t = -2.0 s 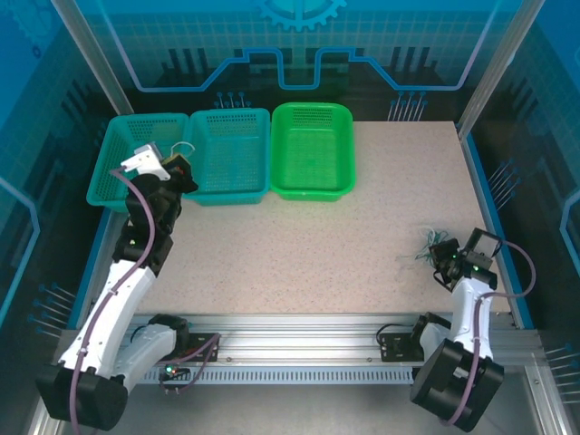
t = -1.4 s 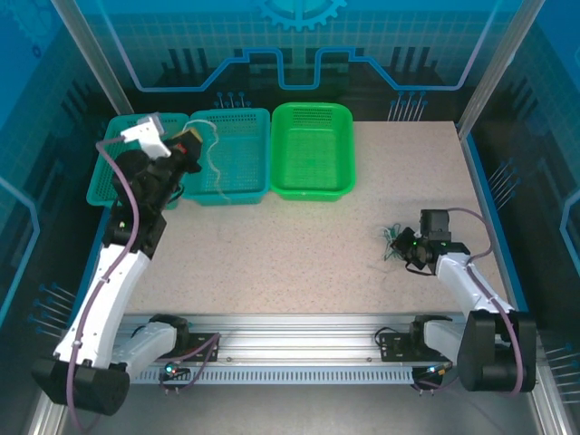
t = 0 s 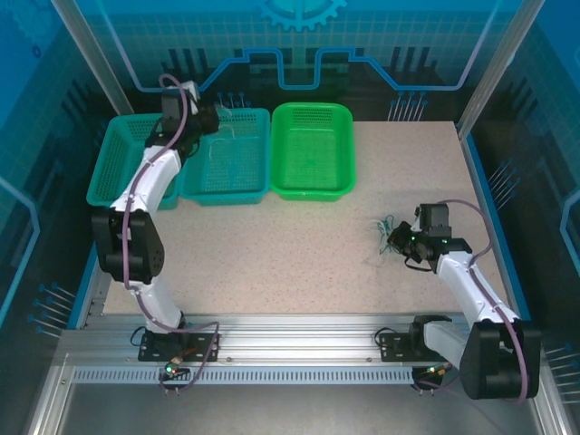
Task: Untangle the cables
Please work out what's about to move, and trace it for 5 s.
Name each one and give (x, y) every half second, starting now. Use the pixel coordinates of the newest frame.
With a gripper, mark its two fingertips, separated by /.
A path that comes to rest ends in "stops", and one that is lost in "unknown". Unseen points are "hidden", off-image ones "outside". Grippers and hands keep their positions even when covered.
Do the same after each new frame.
white cable: (220, 138) (228, 150) (233, 157) stops
white cable: (383, 234) (372, 217) (361, 207) (357, 205) (348, 193) (326, 162) (304, 152) (273, 134) (249, 150) (229, 159) (222, 161)
white cable: (381, 250) (372, 234) (362, 226) (360, 227) (377, 239) (398, 256) (395, 260) (388, 263) (388, 262) (388, 262) (380, 254)
green cable: (388, 230) (378, 210) (368, 198) (364, 197) (382, 214) (405, 242) (401, 249) (397, 256) (397, 255) (397, 254) (387, 240)
green cable: (388, 242) (379, 223) (370, 214) (367, 214) (383, 227) (404, 250) (400, 250) (397, 248) (397, 247) (397, 246) (387, 241)
robot's left gripper: (204, 116)/(211, 113) (243, 110)/(265, 115) (326, 182)/(336, 211) (341, 195)/(344, 204) (329, 181)/(329, 181) (305, 151)/(306, 152) (282, 141)/(283, 141) (250, 123)/(251, 123) (221, 119)/(222, 119) (213, 124)/(235, 121) (292, 185)/(307, 205)
robot's right gripper: (392, 238)/(392, 238) (385, 214)/(385, 214) (374, 210)/(374, 210) (369, 205)/(370, 206) (402, 218)/(402, 218) (408, 251)/(408, 251) (401, 255)/(404, 257) (379, 237)/(393, 243) (354, 239)/(370, 242) (400, 237)/(415, 249) (392, 249)/(402, 257)

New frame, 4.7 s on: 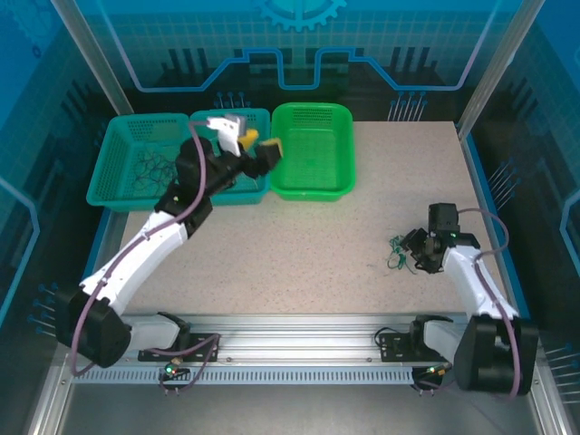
white cable: (388, 262) (375, 249) (365, 239) (369, 235) (372, 232) (395, 249) (370, 247) (367, 245) (370, 245) stops
green cable: (398, 254) (380, 231) (368, 212) (378, 214) (388, 216) (412, 236) (379, 222) (376, 217) (382, 220) (389, 224) (389, 223)
green cable: (397, 246) (380, 238) (368, 231) (375, 230) (382, 230) (404, 245) (374, 236) (372, 233) (377, 235) (382, 236) (383, 236)
robot's left gripper: (255, 133)/(277, 140) (295, 189)/(310, 211) (310, 182)/(328, 196) (327, 203)/(337, 206) (324, 198)/(324, 198) (292, 177)/(293, 177) (329, 199)/(337, 208) (357, 221)/(367, 224) (366, 224)/(366, 224) (357, 209)/(357, 209) (362, 227)/(372, 232)
robot's right gripper: (407, 245)/(421, 259) (393, 248)/(393, 248) (359, 225)/(359, 225) (344, 223)/(344, 223) (365, 214)/(366, 214) (408, 239)/(409, 240) (375, 226)/(376, 227) (372, 222)/(373, 222) (372, 222)/(375, 222) (398, 232)/(399, 233) (384, 224)/(385, 225)

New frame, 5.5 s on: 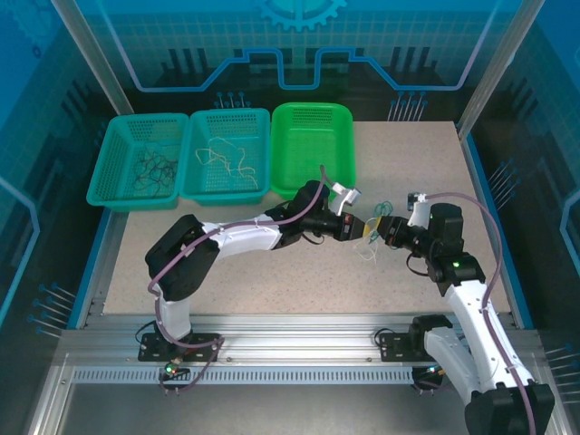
white cable: (368, 244) (369, 242) (367, 246) (366, 249) (363, 256) (355, 275) (328, 231) (300, 188) (273, 145) (228, 124) (228, 156)
green cable: (382, 216) (376, 225) (372, 233) (368, 242) (363, 252) (362, 268) (378, 263) (394, 259) (410, 254) (389, 253) (377, 250)
green cable: (376, 232) (373, 232) (371, 234) (368, 237) (365, 243) (360, 257) (378, 251) (397, 245) (416, 238) (406, 233) (393, 227)
robot's left gripper: (368, 231)/(368, 231) (369, 231)/(369, 231) (367, 233)/(367, 233) (363, 242)/(363, 242) (359, 248)/(359, 249) (351, 267)/(351, 267) (349, 264)/(349, 264) (316, 228)/(316, 228) (262, 138)/(262, 138) (211, 118)/(223, 116) (280, 133)/(296, 139)
robot's right gripper: (377, 220)/(380, 221) (378, 217)/(387, 221) (375, 217)/(388, 224) (361, 220)/(371, 232) (355, 227)/(368, 237) (348, 247)/(361, 253) (364, 246)/(364, 246) (439, 232)/(440, 232) (427, 226)/(428, 227) (418, 220)/(418, 220) (404, 211)/(404, 212)

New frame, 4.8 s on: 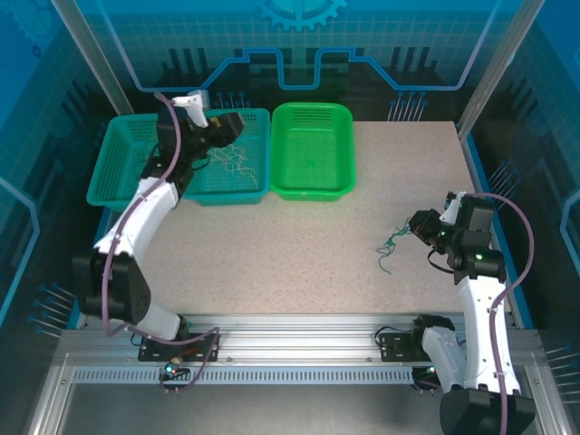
green cable: (387, 252) (361, 248) (356, 260) (342, 275) (337, 279) (335, 280) (328, 195) (321, 160) stops
green cable: (403, 230) (377, 222) (368, 217) (379, 224) (392, 235) (393, 237) (388, 233) (382, 225) (352, 185) (320, 145) (311, 143)
robot's left gripper: (223, 120)/(240, 117) (336, 183)/(345, 200) (365, 213)/(367, 221) (363, 215)/(365, 219) (341, 256)/(350, 270) (342, 280)/(342, 280) (333, 183)/(334, 184) (314, 153)/(329, 159) (274, 191)/(292, 203) (219, 213)/(246, 218) (182, 216)/(216, 215)
robot's right gripper: (412, 218)/(413, 219) (384, 206)/(384, 206) (370, 202)/(371, 202) (381, 207)/(382, 207) (404, 216)/(404, 217) (405, 218)/(405, 219) (399, 215)/(399, 216) (397, 215)/(397, 215) (356, 155)/(357, 155) (316, 138)/(325, 139) (383, 180)/(404, 179)

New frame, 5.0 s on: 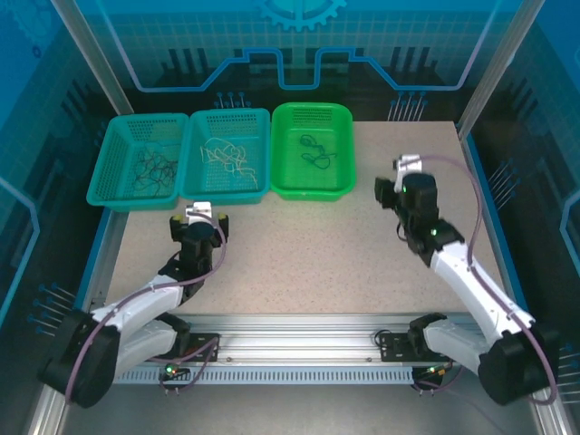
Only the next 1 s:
robot's left gripper: (183, 216)/(216, 215) (183, 212)/(214, 211) (187, 202)/(217, 201)
robot's right gripper: (382, 179)/(403, 178) (394, 209)/(426, 210) (378, 208)/(409, 205)

